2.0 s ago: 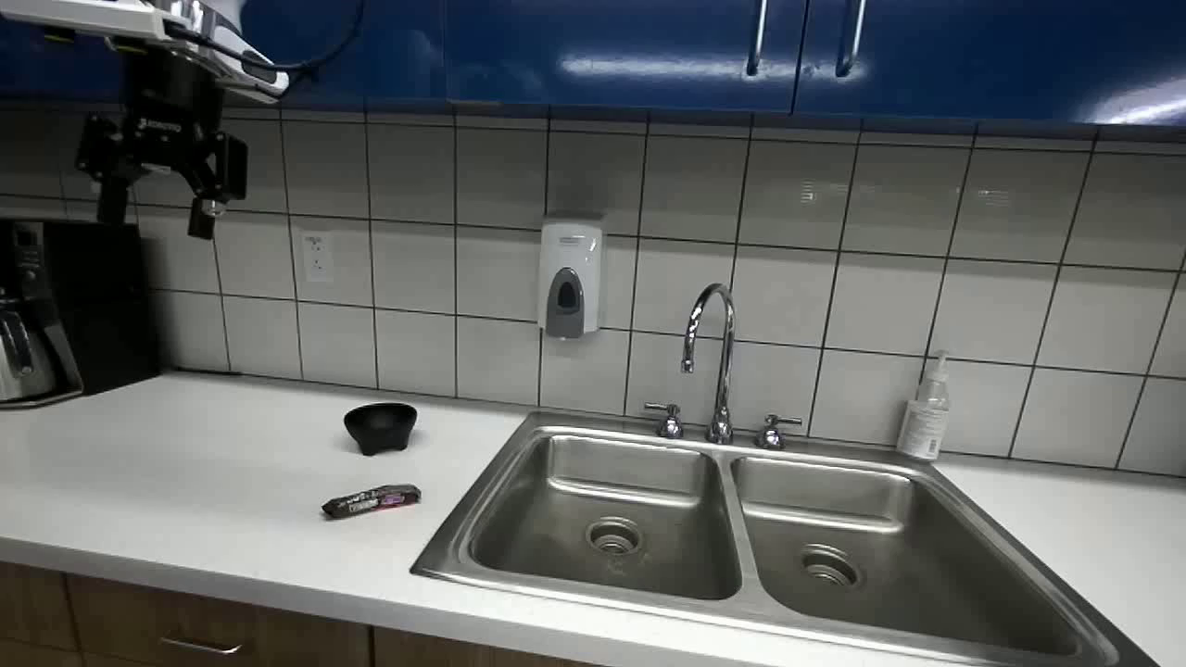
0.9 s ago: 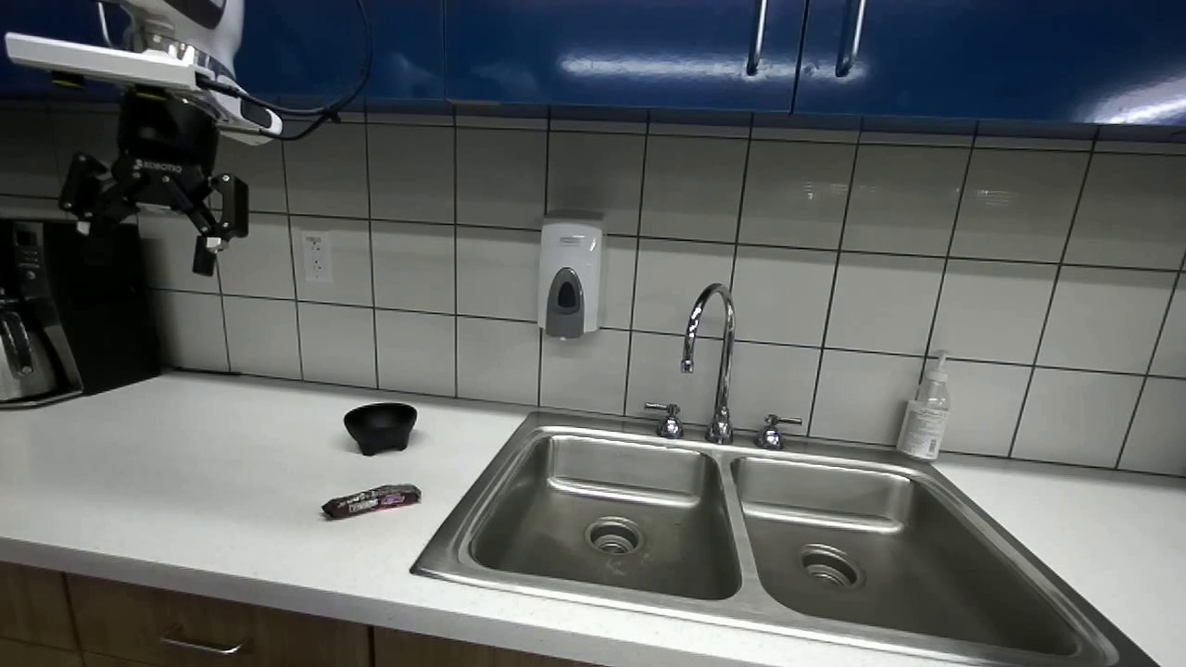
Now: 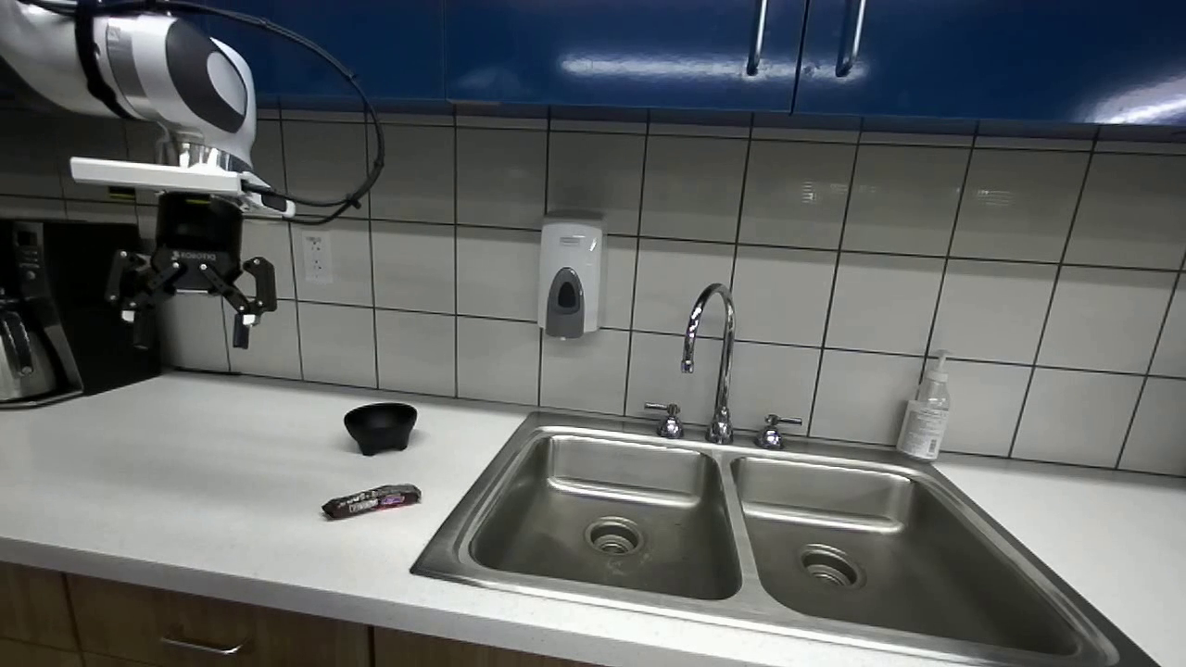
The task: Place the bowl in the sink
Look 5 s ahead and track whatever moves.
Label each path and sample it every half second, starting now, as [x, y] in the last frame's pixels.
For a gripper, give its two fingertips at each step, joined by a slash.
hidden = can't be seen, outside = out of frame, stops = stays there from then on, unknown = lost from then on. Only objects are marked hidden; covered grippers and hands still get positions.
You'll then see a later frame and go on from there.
gripper: [240, 348]/[148, 347] [295, 360]/[215, 367] [325, 358]/[255, 366] [334, 376]/[271, 384] [350, 389]/[292, 397] [369, 400]/[314, 407] [376, 414]/[321, 421] [374, 422]/[319, 428] [374, 429]/[327, 435] [360, 434]/[345, 435] [357, 429]/[352, 430]

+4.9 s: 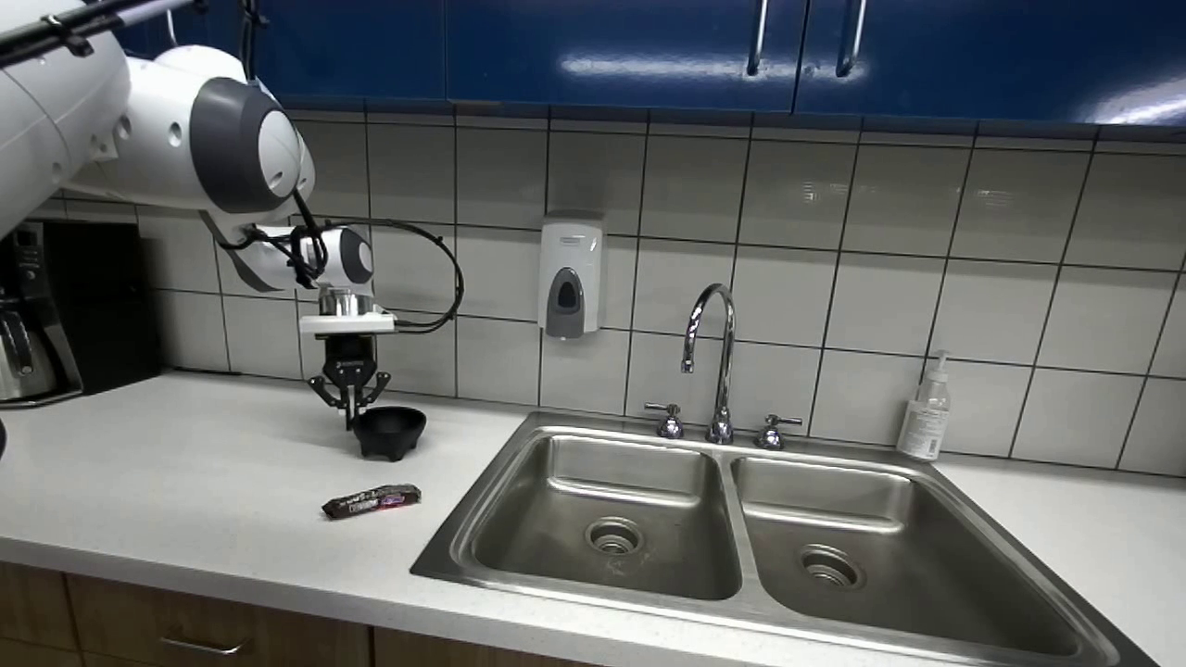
black bowl: [389, 432] [395, 413] [413, 394] [448, 379] [480, 383] [506, 400] [533, 417] [559, 437] [576, 467] [575, 503] [579, 530]
gripper: [356, 430]/[352, 431] [360, 417]/[356, 417] [377, 391]/[373, 392] [421, 375]/[417, 375] [446, 379]/[442, 379] [466, 391]/[462, 391] [496, 411]/[492, 411] [526, 425]/[522, 425] [545, 456]/[541, 455] [543, 493]/[539, 492] [549, 521]/[545, 520]

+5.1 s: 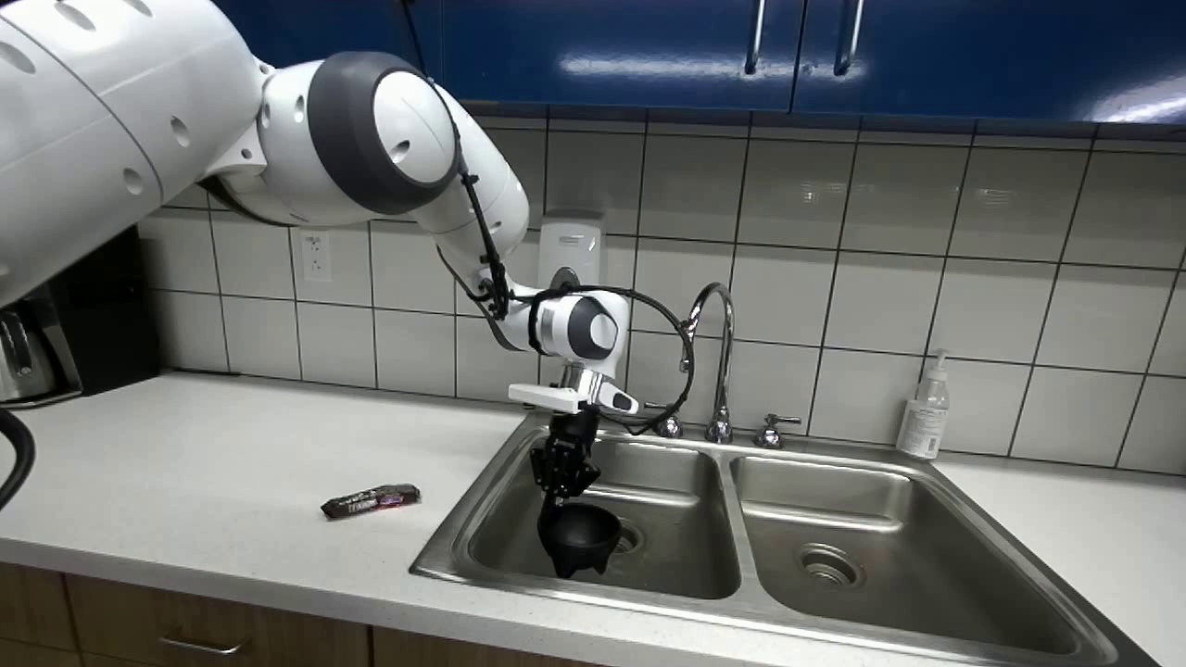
gripper: [550, 524]/[547, 522] [556, 526]/[553, 525] [563, 532]/[560, 531] [570, 545]/[568, 543] [574, 548]/[568, 543] [583, 550]/[563, 533] [595, 522]/[570, 502] [594, 483]/[568, 464] [571, 445]/[540, 427] [552, 418]/[514, 399] [524, 394]/[476, 374]

